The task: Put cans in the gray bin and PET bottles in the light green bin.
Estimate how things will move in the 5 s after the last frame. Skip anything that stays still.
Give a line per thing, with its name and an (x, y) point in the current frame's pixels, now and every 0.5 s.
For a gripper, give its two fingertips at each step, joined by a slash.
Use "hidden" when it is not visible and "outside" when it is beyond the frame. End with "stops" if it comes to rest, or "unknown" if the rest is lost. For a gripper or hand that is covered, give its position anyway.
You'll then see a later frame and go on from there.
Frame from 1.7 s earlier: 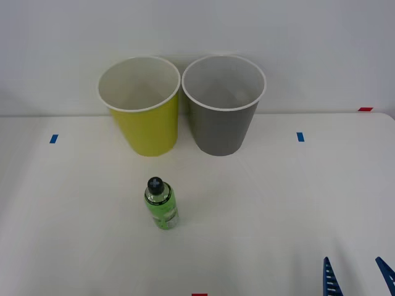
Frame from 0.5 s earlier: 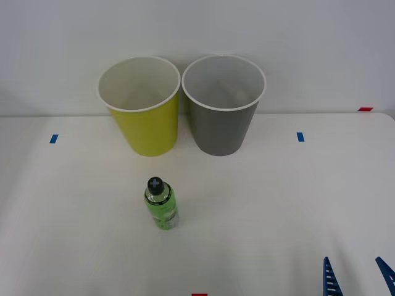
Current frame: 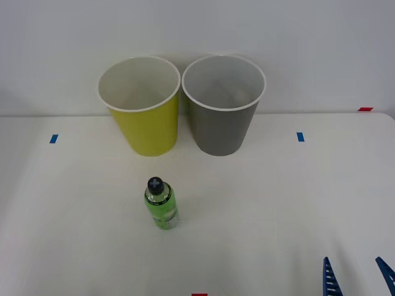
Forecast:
robot's left gripper: outside outside outside outside outside outside (88, 288)/(37, 282) (108, 262)/(62, 247) (126, 253)/(86, 230) (141, 246)/(104, 219) (150, 240)/(115, 212)

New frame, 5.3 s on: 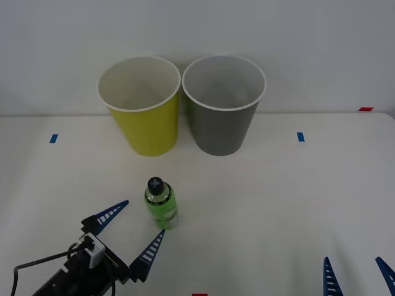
green PET bottle with black cap: (162, 205) (162, 205) (162, 205) (162, 205) (161, 206) (140, 194) (118, 182) (88, 161) (71, 143) (67, 116) (70, 81)
robot's left gripper: (161, 232)/(128, 204) (173, 219)/(140, 193) (184, 212)/(151, 187) (189, 204)/(156, 180) (179, 197)/(165, 186) (174, 197)/(168, 193) (142, 175)/(134, 171) (102, 147)/(92, 144) (85, 128)/(75, 126) (71, 110)/(60, 107) (66, 77)/(55, 74)

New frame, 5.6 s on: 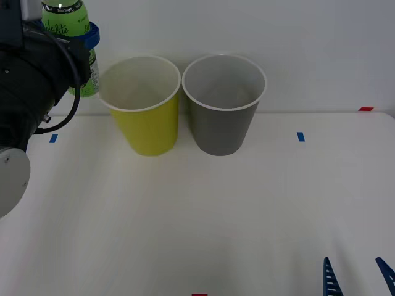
green PET bottle with black cap: (72, 39) (99, 30) (117, 25) (122, 27) (127, 30) (129, 32) (129, 75) (130, 105) stops
robot's left gripper: (84, 24)/(72, 21) (108, 13)/(98, 11) (131, 14)/(121, 12) (134, 16)/(125, 15) (136, 16)/(126, 15) (137, 15)/(126, 14) (144, 8)/(93, 1) (115, 41)/(57, 35) (109, 103)/(54, 95) (118, 147)/(68, 147) (127, 167)/(80, 168)

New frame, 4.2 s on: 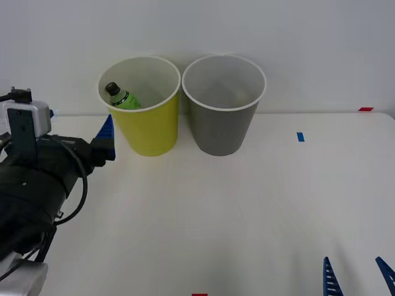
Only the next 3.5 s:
robot's left gripper: (108, 119)/(54, 114) (121, 159)/(73, 161) (129, 179)/(83, 178) (122, 221)/(76, 215) (106, 250)/(56, 244) (101, 270)/(50, 263) stops

